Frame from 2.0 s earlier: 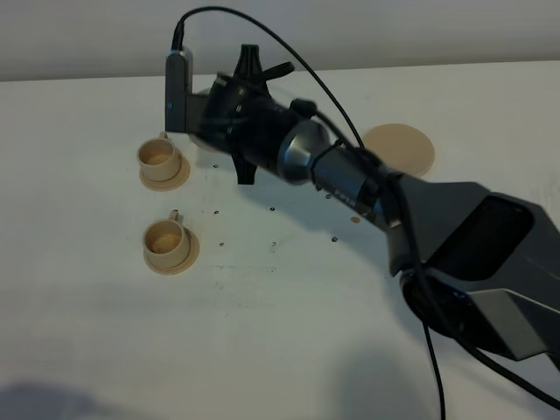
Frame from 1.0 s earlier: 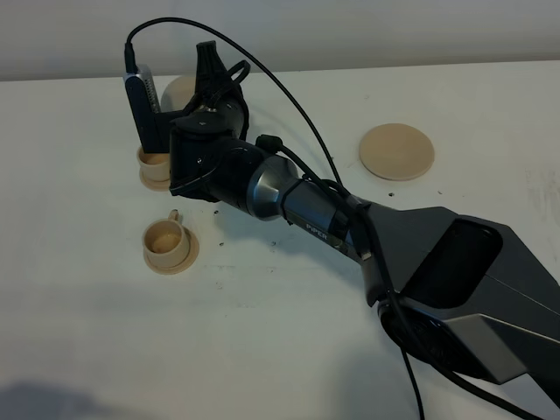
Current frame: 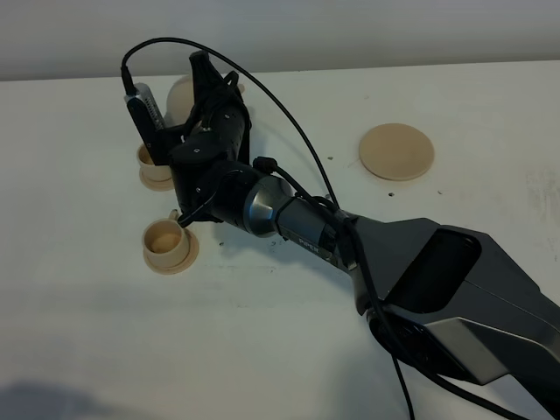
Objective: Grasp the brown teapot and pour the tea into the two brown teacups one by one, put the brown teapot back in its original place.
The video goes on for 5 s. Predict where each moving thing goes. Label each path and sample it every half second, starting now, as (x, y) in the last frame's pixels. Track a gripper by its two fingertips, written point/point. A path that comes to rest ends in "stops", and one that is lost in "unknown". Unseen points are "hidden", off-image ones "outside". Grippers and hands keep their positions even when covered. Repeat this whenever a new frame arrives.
brown teapot: (197, 104) (188, 104) (181, 101) (178, 98) stops
black robot gripper: (233, 87)/(238, 95) (221, 83)/(228, 91) (211, 79)/(219, 86) (206, 76)/(215, 81) (206, 73)/(215, 79) (206, 72)/(215, 78) stops

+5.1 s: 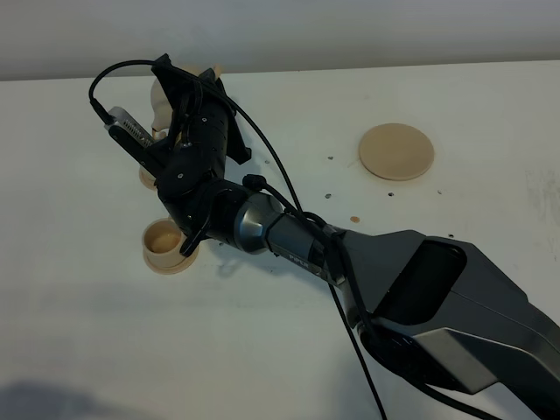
brown teapot: (181, 95) (182, 95) (182, 95) (182, 95) (182, 95) (183, 96) (183, 96) (184, 98) (185, 99) (187, 95) (219, 145)
black robot gripper: (209, 69)/(218, 77) (210, 69)/(219, 77) (210, 69)/(219, 77) (210, 69)/(219, 77) (210, 69)/(219, 77) (211, 70)/(220, 78) (211, 70)/(220, 78) (212, 74)/(221, 81) (216, 79)/(224, 87) (226, 82)/(230, 90) (249, 139)/(253, 147)

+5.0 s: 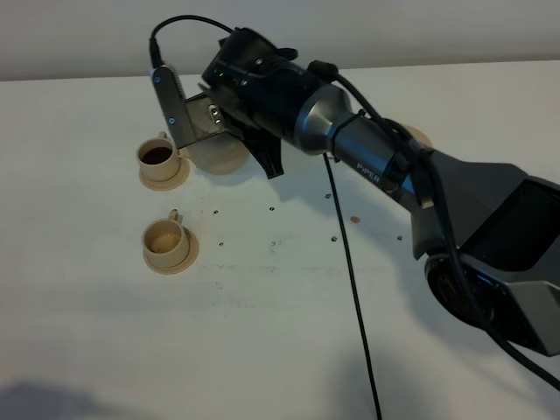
brown teapot: (219, 145) (229, 151) (231, 158) (205, 152) (203, 180) (211, 220) (216, 245) (214, 235) (213, 226) hidden (207, 187)
black robot gripper: (249, 139)/(253, 147) (259, 145)/(262, 153) (263, 152)/(266, 160) (241, 148)/(243, 157) (241, 175)/(242, 184) (249, 215)/(249, 224) (254, 239)/(254, 248) (253, 230)/(253, 240) (251, 221)/(251, 231) (250, 193)/(251, 203) (251, 175)/(255, 185)

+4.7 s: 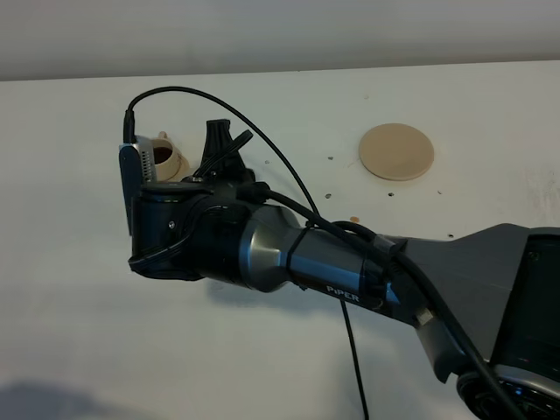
brown teapot: hidden (207, 188) (199, 188) (193, 189) (187, 192) (188, 194) (193, 190) (197, 184) (193, 183) (188, 181) (185, 192)
black robot gripper: (249, 183)/(251, 192) (251, 172)/(256, 183) (240, 172)/(246, 184) (231, 173)/(238, 185) (221, 175)/(230, 186) (220, 174)/(230, 186) (224, 168)/(234, 180) (229, 161)/(238, 172) (225, 158)/(235, 170) (220, 155)/(231, 167) (216, 166)/(227, 177)

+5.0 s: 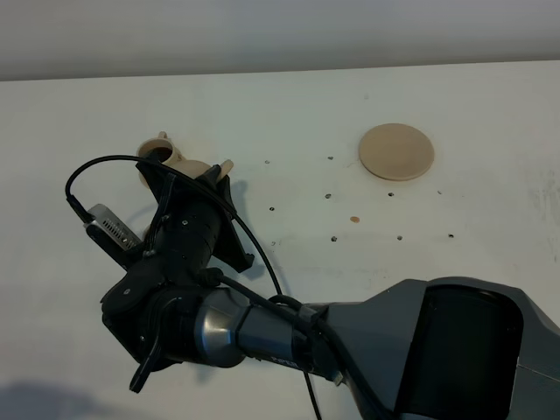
black robot gripper: (216, 166)/(227, 177) (214, 162)/(225, 173) (213, 159)/(223, 169) (210, 156)/(222, 166) (210, 155)/(221, 166) (210, 155)/(221, 165) (209, 155)/(221, 165) (209, 155)/(220, 165) (214, 161)/(226, 171) (215, 162)/(228, 171) (212, 157)/(224, 166)

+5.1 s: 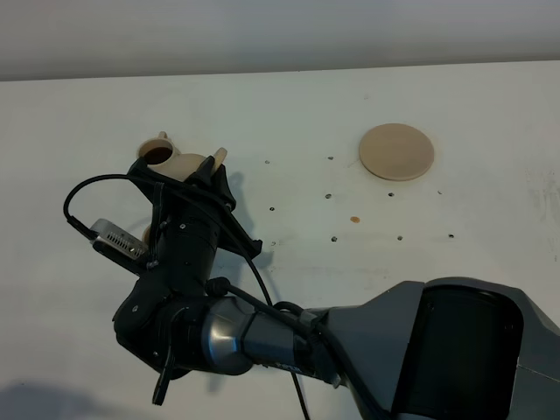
brown teapot: (186, 186) (185, 183) (185, 182) (185, 181) (185, 181) (185, 181) (186, 176) (202, 173) (191, 205) (190, 224) (239, 191)
black robot gripper: (211, 157)/(223, 165) (209, 155)/(221, 163) (208, 154)/(220, 162) (207, 153)/(220, 162) (207, 153)/(220, 162) (207, 153)/(220, 162) (211, 148)/(222, 158) (241, 147)/(248, 158) (236, 191)/(239, 201) (231, 217)/(234, 226) (275, 186)/(277, 196)

